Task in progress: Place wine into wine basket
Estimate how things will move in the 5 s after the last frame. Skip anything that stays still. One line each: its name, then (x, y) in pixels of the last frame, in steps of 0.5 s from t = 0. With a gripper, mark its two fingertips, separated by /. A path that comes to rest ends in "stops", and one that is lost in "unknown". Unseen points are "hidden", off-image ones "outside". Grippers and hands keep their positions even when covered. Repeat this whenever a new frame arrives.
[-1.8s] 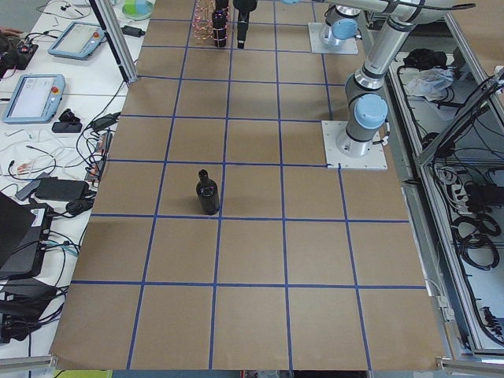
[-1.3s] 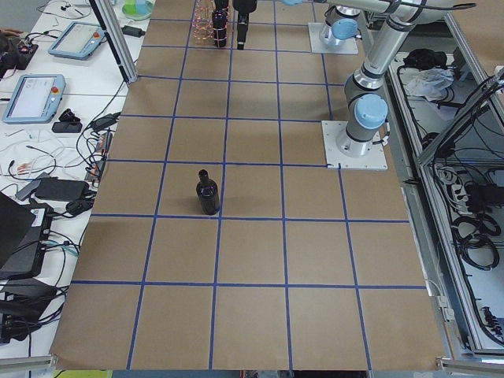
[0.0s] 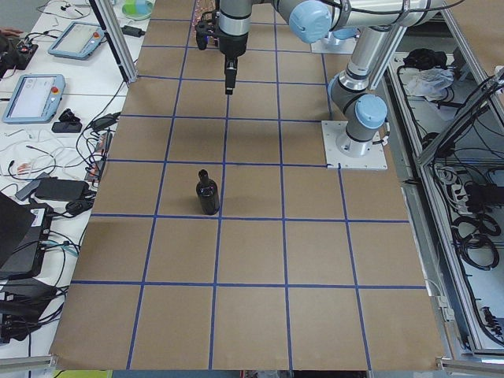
dark wine bottle: (208, 195) (208, 195) (208, 195) (208, 195) (208, 195) (208, 195) (207, 188) (205, 178) (203, 169) (207, 129) (214, 95)
robot's left gripper: (228, 105)/(229, 85) (220, 144)/(225, 122) (206, 169)/(213, 146) (200, 184)/(207, 162) (201, 187)/(207, 167) (202, 189)/(207, 171) (202, 187)/(205, 176) (201, 184)/(204, 176) (197, 157)/(200, 150) (200, 112)/(201, 104) (210, 77)/(211, 70)

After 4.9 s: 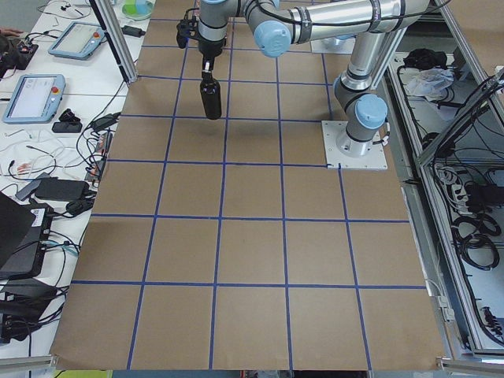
dark wine bottle: (210, 96) (224, 91) (238, 85) (252, 80) (254, 81) (255, 83) (257, 83) (259, 83) stops
robot's left gripper: (206, 82)/(208, 75) (223, 62)/(224, 56) (240, 62)/(241, 56) (248, 67)/(249, 61) (249, 70)/(251, 65) (251, 72)/(252, 66) (254, 72)/(255, 67) (256, 73)/(257, 67) stops

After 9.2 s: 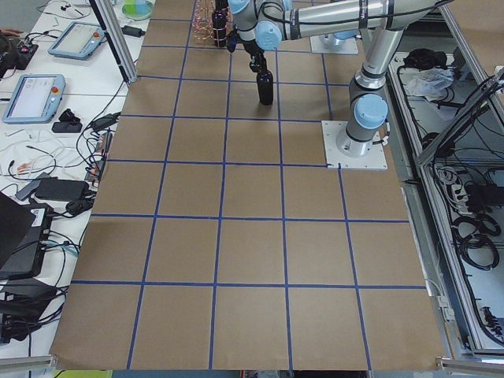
robot's left gripper: (261, 74)/(263, 67) (260, 72)/(264, 57) (253, 62)/(257, 45) (238, 63)/(240, 46) (232, 68)/(232, 51) (230, 70)/(230, 54) (231, 70)/(231, 54) (231, 70)/(231, 53) (231, 70)/(231, 53) (233, 69)/(233, 53) (237, 75)/(236, 58)
robot's right gripper: outside outside outside outside outside outside outside (250, 3)/outside (256, 37)/(261, 25) (261, 54)/(266, 42) (260, 61)/(264, 48)

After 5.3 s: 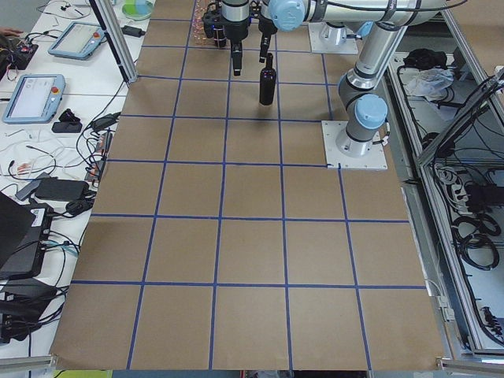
robot's right gripper: (261, 62)/(264, 50) (263, 64)/(264, 58) (264, 63)/(264, 61) (264, 62)/(265, 61) (265, 61)/(265, 61) (264, 64)/(265, 60) (265, 65)/(267, 56) (269, 66)/(271, 58) stops

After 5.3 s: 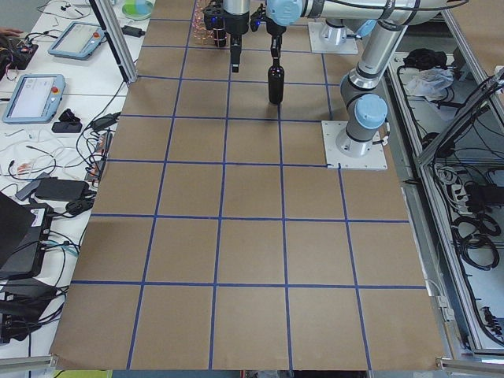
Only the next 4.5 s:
dark wine bottle: (276, 81) (276, 75) (271, 59) (257, 24) hidden hidden hidden hidden hidden hidden
robot's right gripper: (277, 62)/(278, 57) (279, 59)/(280, 54) (269, 33)/(270, 29) (257, 1)/outside outside outside outside outside outside outside

